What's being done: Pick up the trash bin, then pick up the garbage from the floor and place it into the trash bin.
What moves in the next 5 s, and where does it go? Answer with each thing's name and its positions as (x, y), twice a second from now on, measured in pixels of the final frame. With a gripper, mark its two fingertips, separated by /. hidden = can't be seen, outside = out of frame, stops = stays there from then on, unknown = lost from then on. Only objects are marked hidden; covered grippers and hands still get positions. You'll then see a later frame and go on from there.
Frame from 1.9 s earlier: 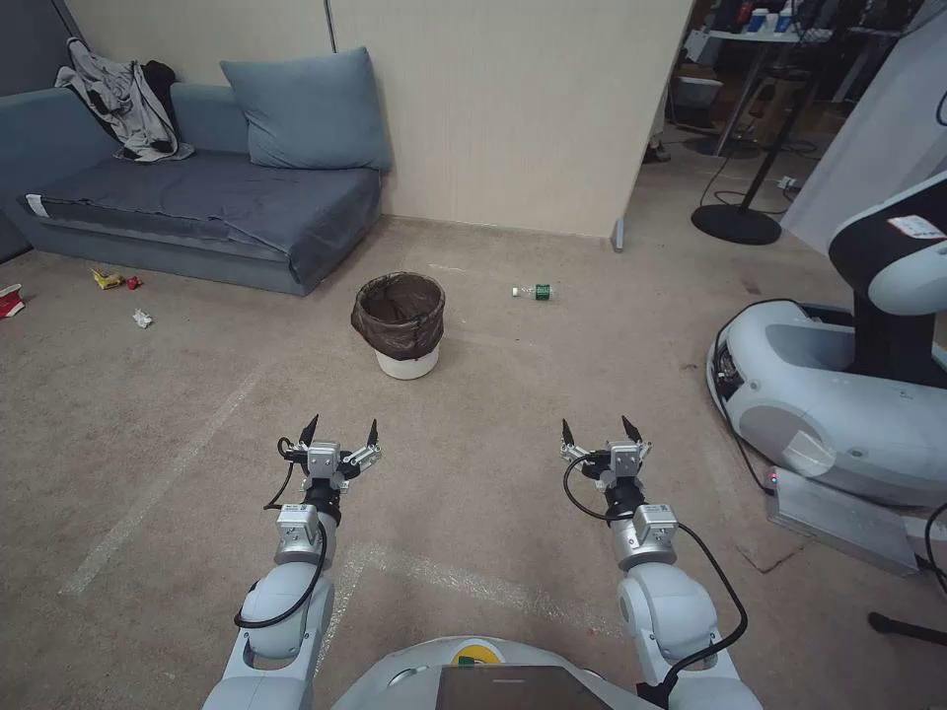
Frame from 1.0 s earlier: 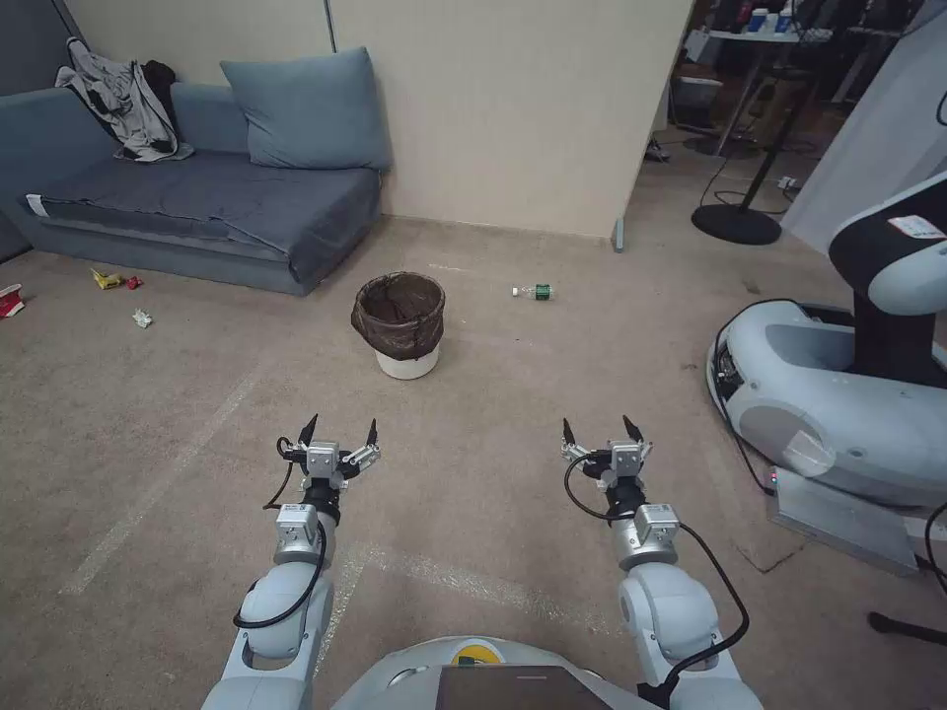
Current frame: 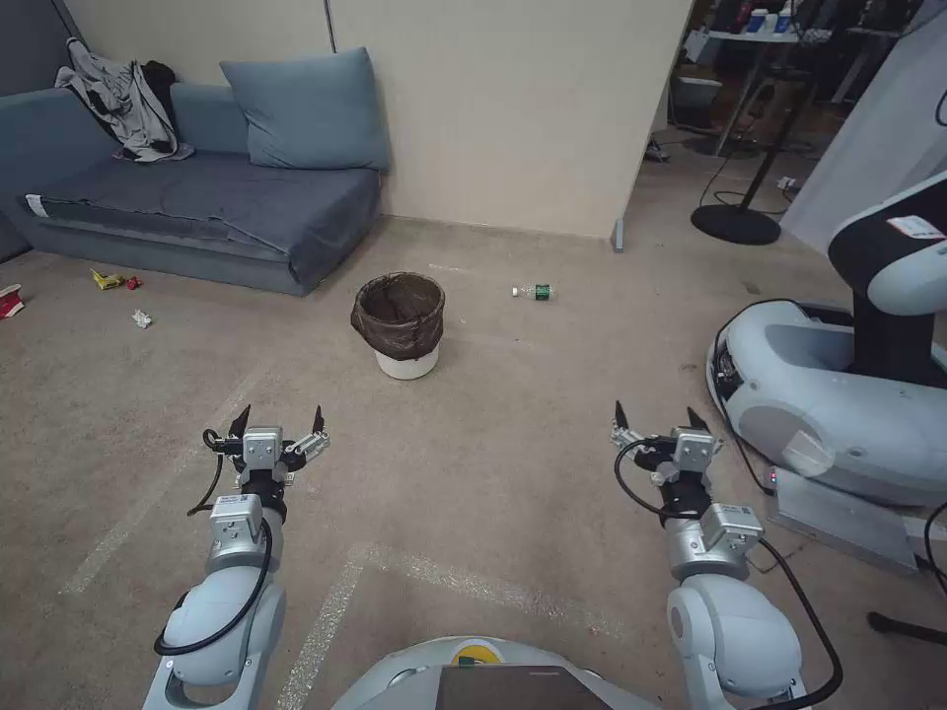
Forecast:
white trash bin with dark liner: (400, 324) (399, 326) (398, 328) (395, 346) (392, 370) (388, 395) (382, 432) (375, 465) (371, 485) stops
clear plastic bottle with green label: (534, 291) (535, 294) (536, 296) (540, 308) (545, 324) (549, 340) (556, 364) (562, 383) (565, 395) stops
robot's left gripper: (250, 407)/(321, 404) (247, 411)/(318, 407) (247, 410)/(319, 407) (245, 409)/(316, 405) (246, 410)/(317, 407) (246, 411)/(317, 408) (246, 411)/(316, 407) (246, 411)/(317, 407) (262, 430)/(327, 426) (286, 458)/(343, 454) (292, 470)/(347, 461)
robot's right gripper: (691, 410)/(622, 402) (673, 413)/(607, 409) (670, 412)/(604, 408) (669, 410)/(603, 407) (668, 411)/(603, 407) (669, 411)/(603, 408) (669, 411)/(603, 408) (668, 411)/(603, 408) (672, 410)/(606, 406) (675, 413)/(610, 407) (677, 418)/(611, 411)

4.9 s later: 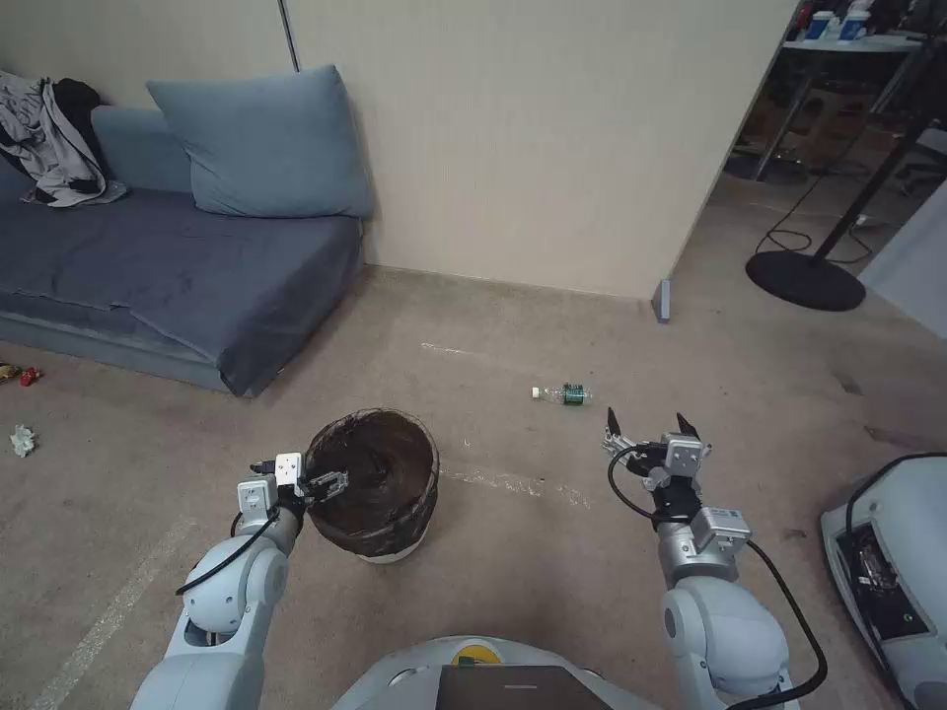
white trash bin with dark liner: (371, 485) (365, 486) (363, 488) (369, 487) (370, 463) (369, 439) stops
clear plastic bottle with green label: (565, 395) (565, 395) (565, 395) (565, 395) (565, 395) (564, 395) (555, 392) (529, 386) (524, 388) (524, 400) (528, 418)
robot's left gripper: (294, 468)/(348, 460) (287, 478)/(341, 468) (295, 477)/(333, 471) (313, 471)/(321, 469) (314, 446)/(317, 445) (308, 412)/(311, 412) stops

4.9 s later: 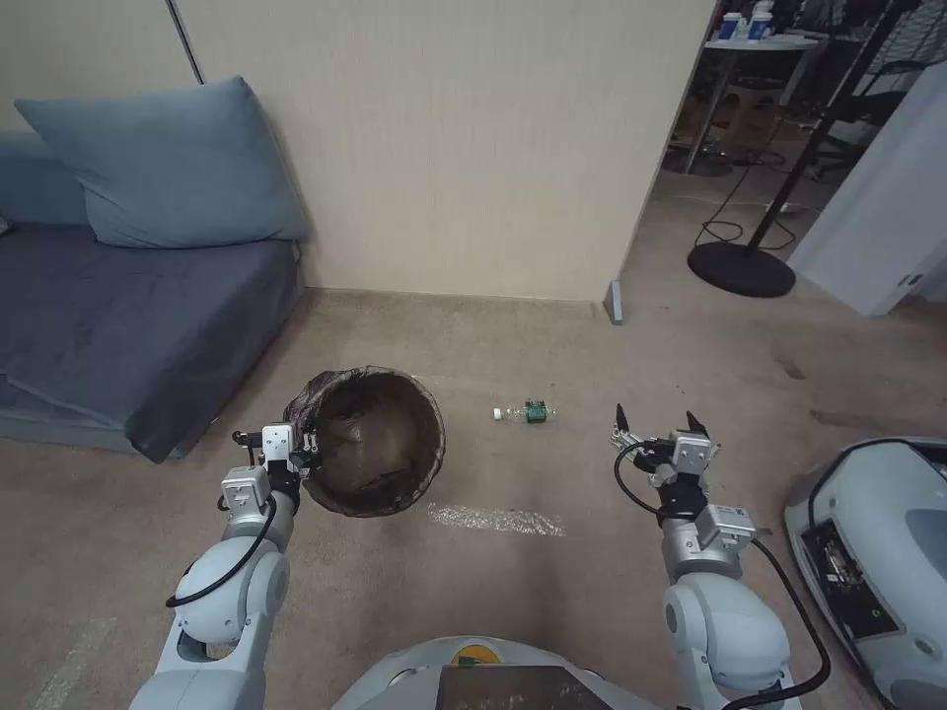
clear plastic bottle with green label: (527, 413) (531, 437) (535, 462) (537, 474) stops
robot's right gripper: (686, 415)/(620, 407) (685, 415)/(619, 407) (685, 415)/(618, 407) (673, 418)/(610, 412) (640, 414)/(588, 421) (633, 428)/(590, 444) (627, 431)/(593, 453) (593, 437)/(564, 463) (575, 455)/(546, 480) (567, 447)/(541, 474) (552, 448)/(532, 481)

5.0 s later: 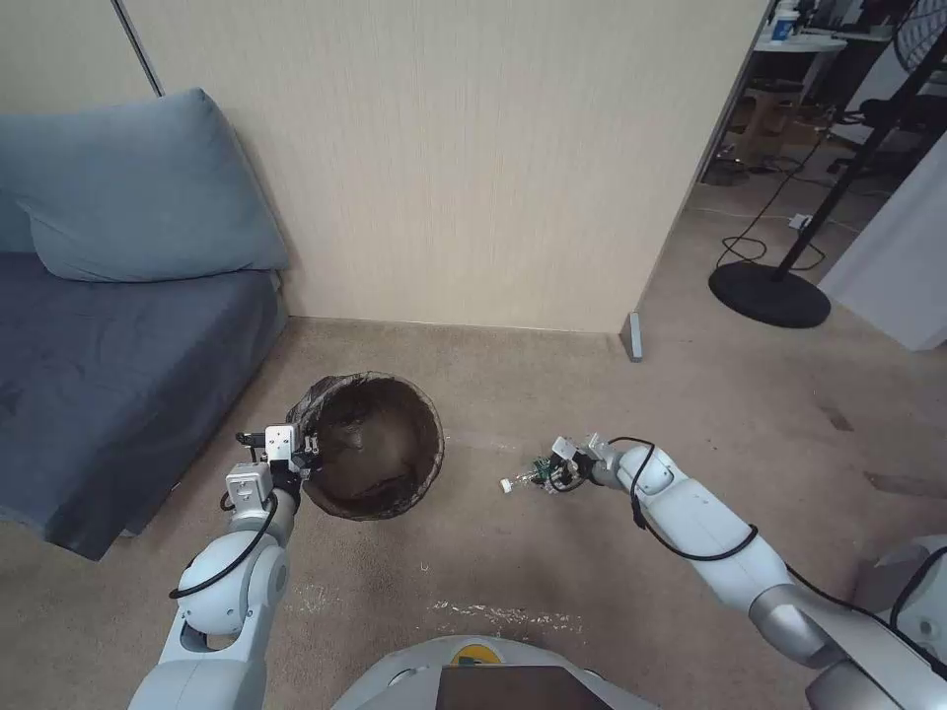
white trash bin with dark liner: (368, 445) (368, 445) (368, 445) (368, 445) (371, 444) (373, 443) (376, 442) (390, 447) (400, 451) stops
clear plastic bottle with green label: (537, 473) (537, 476) (537, 478) (537, 479) (549, 451) (561, 423) (572, 397) (533, 382) (456, 385) (412, 406) (406, 441)
robot's left gripper: (313, 417)/(316, 417) (313, 417)/(315, 417) (312, 416)/(315, 416) (313, 416)/(315, 416) (314, 414)/(317, 414) (317, 414)/(319, 413) (322, 413)/(324, 413) (337, 416)/(339, 416) (349, 418)/(352, 418) stops
robot's right gripper: (552, 448)/(532, 481) (543, 450)/(528, 486) (540, 463)/(525, 498) (535, 472)/(520, 508) (536, 468)/(526, 488) (546, 461)/(541, 470) (575, 383)/(566, 389) (533, 370)/(521, 376) (458, 368)/(445, 377) (407, 394)/(394, 403) (416, 404)/(388, 426)

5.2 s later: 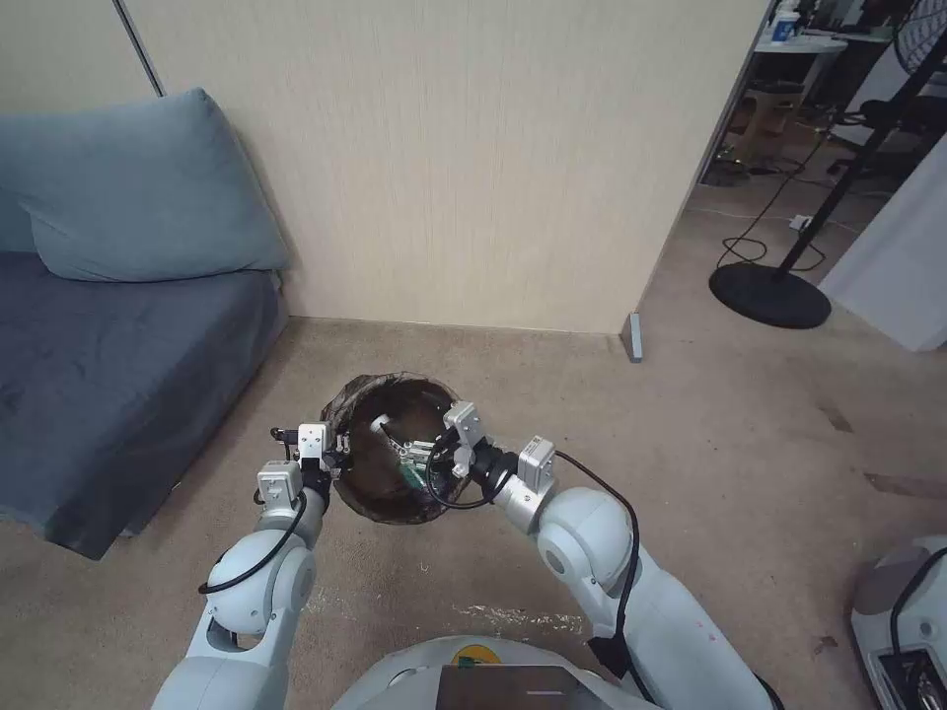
white trash bin with dark liner: (398, 448) (395, 447) (388, 445) (381, 443) stops
clear plastic bottle with green label: (407, 459) (398, 461) (391, 460) (384, 458) stops
robot's left gripper: (348, 416)/(350, 416) (343, 415)/(345, 415) (336, 415)/(338, 415) (324, 413)/(327, 413) stops
robot's right gripper: (422, 400)/(383, 431) (459, 355)/(409, 389) (579, 331)/(521, 347) (654, 386)/(587, 393) (682, 426)/(612, 428) (692, 431)/(621, 433) (694, 438)/(622, 439) stops

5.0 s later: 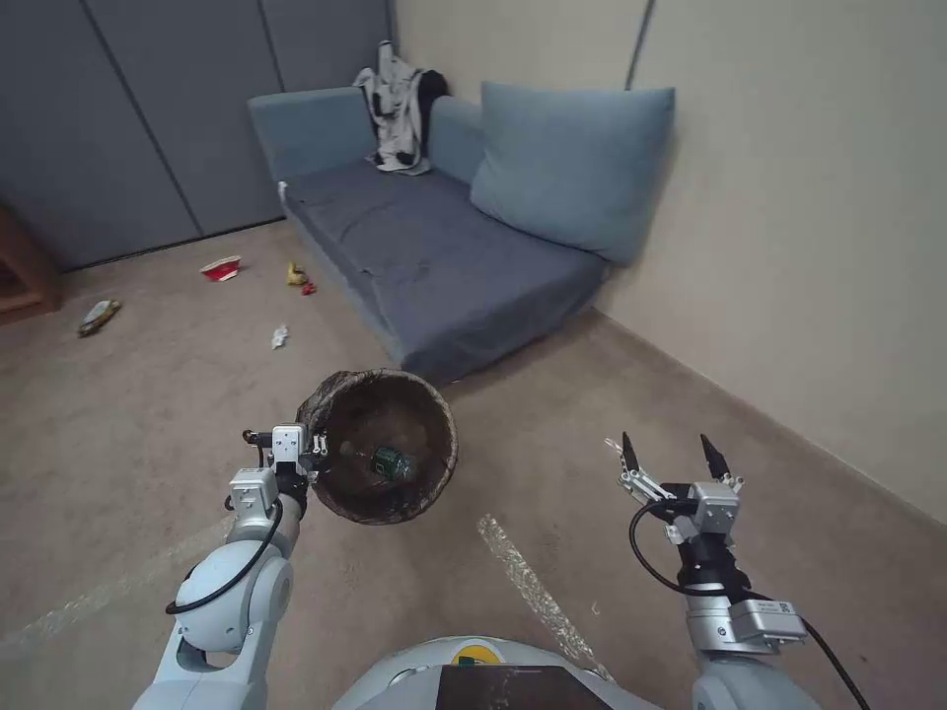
robot's right gripper: (700, 439)/(626, 436) (697, 444)/(625, 440) (696, 449)/(624, 444) (693, 450)/(621, 444) (691, 446)/(620, 439) (690, 450)/(619, 443) (686, 455)/(615, 449) (682, 452)/(611, 447) (681, 454)/(609, 448) (675, 450)/(603, 445) (650, 431)/(585, 433)

